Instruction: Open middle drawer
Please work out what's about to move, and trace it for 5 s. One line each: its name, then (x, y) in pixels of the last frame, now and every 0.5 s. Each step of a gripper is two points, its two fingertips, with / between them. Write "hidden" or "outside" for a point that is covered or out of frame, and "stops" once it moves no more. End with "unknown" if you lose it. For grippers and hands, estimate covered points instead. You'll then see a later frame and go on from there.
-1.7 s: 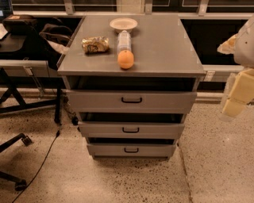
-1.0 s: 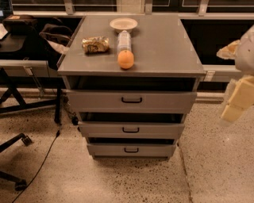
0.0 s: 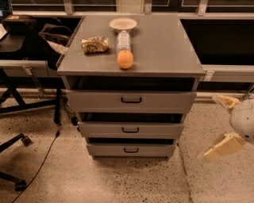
robot gripper: (214, 98)/(201, 158) (210, 102)/(193, 159) (208, 111)/(185, 165) (206, 121)/(176, 173) (197, 128)/(168, 176) (187, 132)/(162, 176) (181, 133)/(158, 173) (178, 132)/(157, 172) (173, 131)/(153, 169) (167, 130)/(149, 164) (163, 130)/(147, 161)

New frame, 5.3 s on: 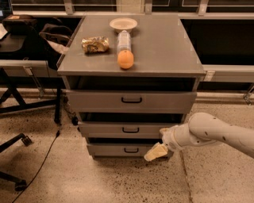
robot gripper: (161, 130)/(146, 158) (154, 137)/(147, 149) (150, 137)/(148, 141) (149, 137)/(148, 138) (149, 139)/(148, 140) (148, 140)/(147, 142) (150, 134)/(149, 136) (149, 130)/(148, 132) (147, 128)/(146, 130) (147, 120)/(147, 122) (146, 117)/(145, 119)

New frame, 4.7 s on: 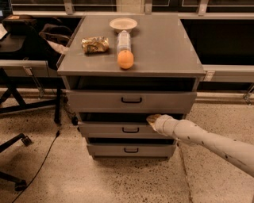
robot gripper: (148, 118)/(147, 119) (146, 117)/(145, 119) (144, 117)/(143, 119) (143, 117)/(142, 119) (142, 119)/(141, 121) stops

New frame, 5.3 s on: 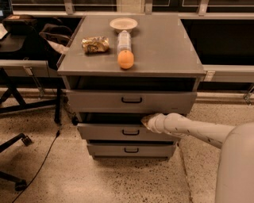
gray drawer with black handle: (131, 127) (131, 127) (131, 127) (131, 127) (131, 128) (131, 129) (131, 130) (131, 130) (131, 131) (131, 135) (131, 140)
robot gripper: (142, 119)/(141, 121) (142, 117)/(141, 119) (141, 116)/(140, 118) (141, 118)/(141, 120) (142, 120)/(141, 122) (142, 122)/(142, 124) (143, 123)/(142, 125) (142, 124)/(141, 126) (140, 125)/(139, 127) (141, 129)/(140, 130) (144, 137)/(143, 139)

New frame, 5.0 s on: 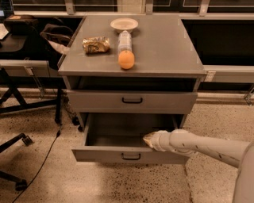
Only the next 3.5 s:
gray drawer with black handle: (131, 140) (131, 141) (131, 144) (131, 146) (131, 148) (131, 151) (131, 156) (131, 156)
robot gripper: (144, 137)/(143, 139) (144, 138)/(143, 140) (145, 143)/(144, 144) (147, 147)/(146, 149) (148, 151)/(148, 153) (154, 153)/(147, 160) (167, 149)/(140, 174) (164, 144)/(137, 170)

